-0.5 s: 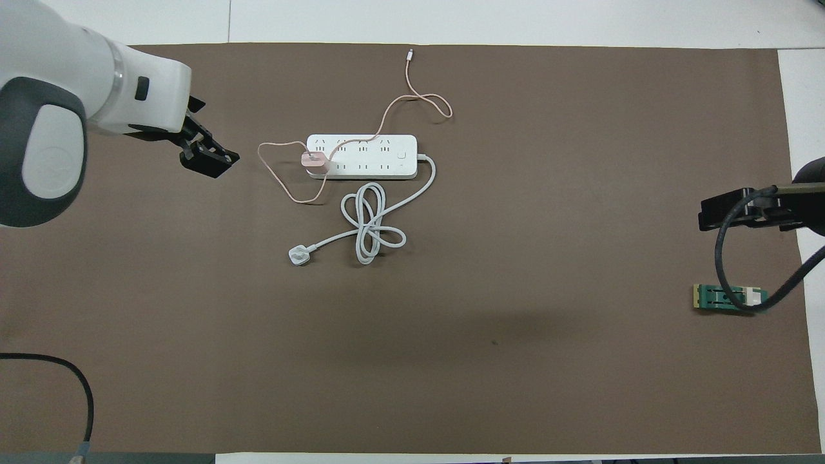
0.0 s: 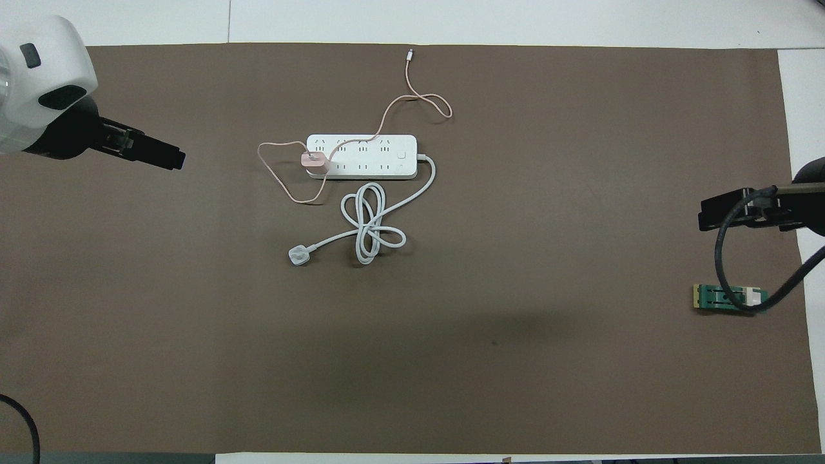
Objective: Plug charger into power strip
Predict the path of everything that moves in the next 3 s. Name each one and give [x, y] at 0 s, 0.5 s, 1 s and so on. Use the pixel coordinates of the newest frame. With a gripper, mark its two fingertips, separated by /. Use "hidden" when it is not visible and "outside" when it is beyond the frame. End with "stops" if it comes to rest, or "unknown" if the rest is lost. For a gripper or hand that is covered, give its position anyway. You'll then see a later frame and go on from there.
robot's left gripper: [177, 158]/[118, 139] [147, 163]/[78, 166] [143, 172]/[73, 176] [119, 176]/[50, 187] [68, 186]/outside [70, 198]/outside [80, 207]/[9, 221]

